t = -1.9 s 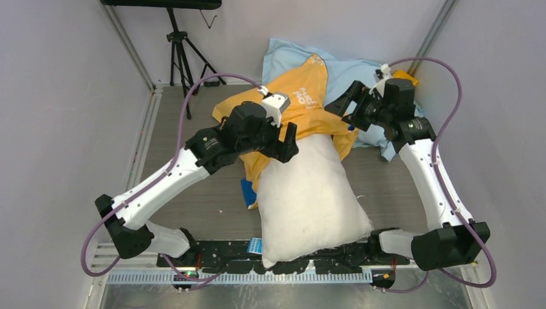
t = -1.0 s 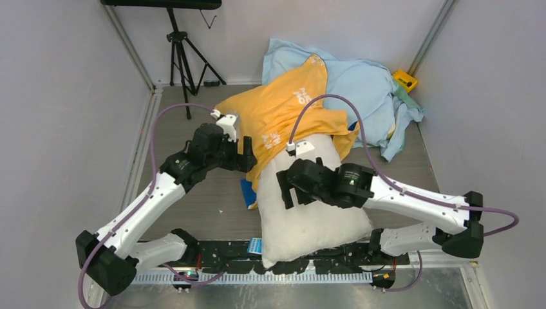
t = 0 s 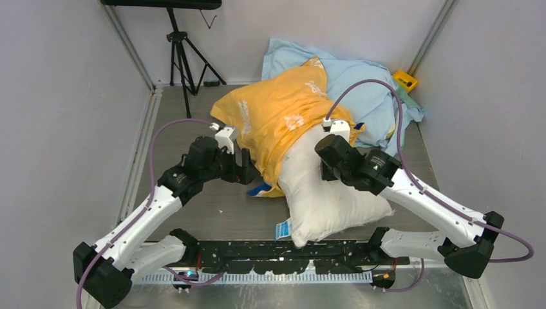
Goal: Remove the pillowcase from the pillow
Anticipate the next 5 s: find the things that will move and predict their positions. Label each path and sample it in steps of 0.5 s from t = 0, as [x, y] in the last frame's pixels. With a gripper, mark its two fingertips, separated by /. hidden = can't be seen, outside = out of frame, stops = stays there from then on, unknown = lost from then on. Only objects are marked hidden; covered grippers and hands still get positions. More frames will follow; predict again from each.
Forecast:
white pillow: [306, 163] [306, 163] [319, 161] [329, 160] [332, 162] [330, 163] [328, 165] [323, 168] [312, 181] [313, 183] [316, 185]
orange pillowcase: [281, 117] [281, 117] [285, 120] [287, 120] [291, 123] [292, 124] [286, 125] [261, 132] [248, 157] stops
robot's left gripper: [241, 168]/[260, 173] [263, 175]/[277, 182] [254, 165]/[254, 166] [241, 159]/[245, 158] [237, 155]/[254, 152] [269, 144]/[289, 152] [277, 140]/[278, 140] [227, 132]/[228, 132] [220, 159]/[221, 159] [229, 159]/[229, 159] [224, 160]/[237, 159]
robot's right gripper: [325, 167]/[325, 167] [325, 167]/[326, 167] [344, 157]/[345, 157] [364, 153]/[365, 153] [363, 158]/[363, 158] [353, 161]/[353, 161] [351, 162]/[352, 162] [363, 158]/[364, 158] [328, 161]/[352, 157] [291, 163]/[314, 153] [287, 180]/[295, 175]

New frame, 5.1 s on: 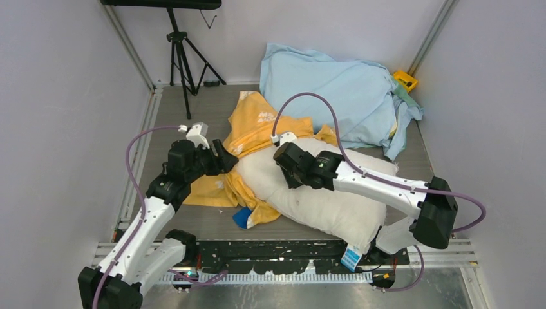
white pillow: [317, 185] [316, 183] [314, 178] [316, 177] [305, 182] [293, 187] [294, 188] [293, 187] [272, 167] [273, 171] [273, 175]
orange pillowcase: [248, 160] [250, 163] [252, 169] [254, 170] [240, 174] [225, 179] [224, 179] [223, 179] [209, 170] [209, 168] [212, 167]
robot's left gripper: [224, 160]/[238, 159] [230, 152]/[249, 153] [219, 156]/[227, 152] [223, 154]/[229, 151] [215, 162]/[219, 157] [200, 167]/[209, 157] [189, 157]/[208, 142] [194, 166]/[214, 154] [192, 173]/[213, 162] [188, 177]/[210, 166] [187, 179]/[209, 166]
robot's right gripper: [289, 179]/[293, 177] [294, 173]/[294, 173] [320, 163]/[320, 163] [337, 161]/[337, 161] [358, 156]/[359, 156] [369, 149]/[376, 151] [293, 164]/[317, 157] [274, 156]/[296, 151] [246, 132]/[267, 130] [253, 138]/[275, 134] [279, 156]/[296, 154]

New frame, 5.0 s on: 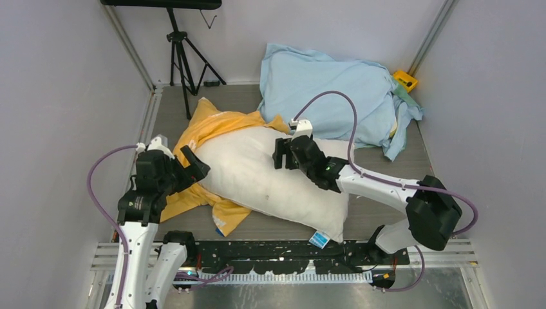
white pillow: [273, 175] [274, 173] [274, 173] [285, 170] [318, 160] [334, 165] [339, 170] [339, 168] [341, 165] [341, 164] [350, 162]
orange pillowcase: [212, 167] [212, 167] [212, 167] [222, 171] [247, 180] [260, 183] [264, 183] [264, 183] [268, 179] [270, 178] [274, 172]
robot's left gripper: [187, 179]/[209, 166] [189, 178]/[210, 165] [188, 177]/[209, 164] [188, 177]/[209, 164] [192, 177]/[212, 164] [198, 180]/[217, 167] [212, 197]/[229, 184] [219, 203]/[238, 194] [233, 199]/[256, 201] [245, 206]/[265, 214] [246, 211]/[246, 212]
robot's right gripper: [275, 156]/[295, 153] [324, 156]/[324, 156] [286, 163]/[308, 157] [287, 182]/[288, 182] [325, 148]/[325, 148] [330, 148]/[358, 145] [309, 165]/[334, 157] [312, 175]/[315, 175] [318, 159]/[319, 159] [319, 158]/[320, 158] [328, 153]/[328, 153]

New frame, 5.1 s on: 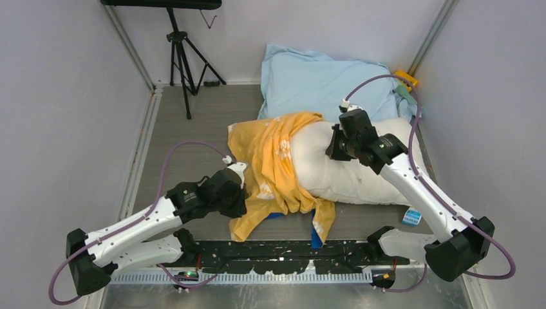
white pillow: [352, 161] [373, 159] [379, 160] [371, 159] [364, 159] [363, 159] [363, 159] [369, 163] [375, 154] [372, 144] [332, 117]
orange pillowcase: [275, 172] [292, 163] [286, 161] [272, 165] [268, 167] [267, 167] [266, 167] [261, 166] [248, 168] [221, 162] [196, 141]
robot's left gripper: [245, 210]/[246, 210] [214, 187]/[214, 187] [175, 173]/[175, 172] [186, 169]/[196, 155] [244, 173]/[258, 175] [260, 185]/[280, 200] [280, 191]/[282, 192] [230, 166]/[230, 166] [190, 177]/[191, 176] [154, 138]/[154, 137] [159, 72]/[160, 71]
robot's right gripper: [329, 152]/[330, 152] [362, 145]/[363, 146] [393, 147]/[394, 147] [381, 146]/[381, 147] [358, 146]/[359, 146] [358, 146]/[359, 146] [359, 146]/[360, 146] [376, 148]/[377, 149] [402, 149]/[402, 150] [393, 125]/[394, 126] [338, 77]/[338, 77]

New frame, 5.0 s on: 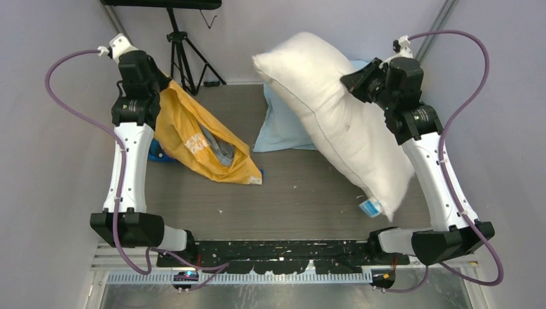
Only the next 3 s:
white pillow: [340, 119] [295, 119] [281, 135] stops
robot's left gripper: [159, 74]/[159, 73] [167, 122]/[191, 110] [170, 157]/[193, 145] [175, 163]/[198, 156] [180, 155]/[203, 151] [186, 151]/[209, 149] [193, 149]/[216, 151]
robot's right gripper: [342, 79]/[343, 79] [333, 90]/[350, 101] [355, 135]/[377, 143] [359, 141]/[382, 148] [366, 142]/[386, 151] stops

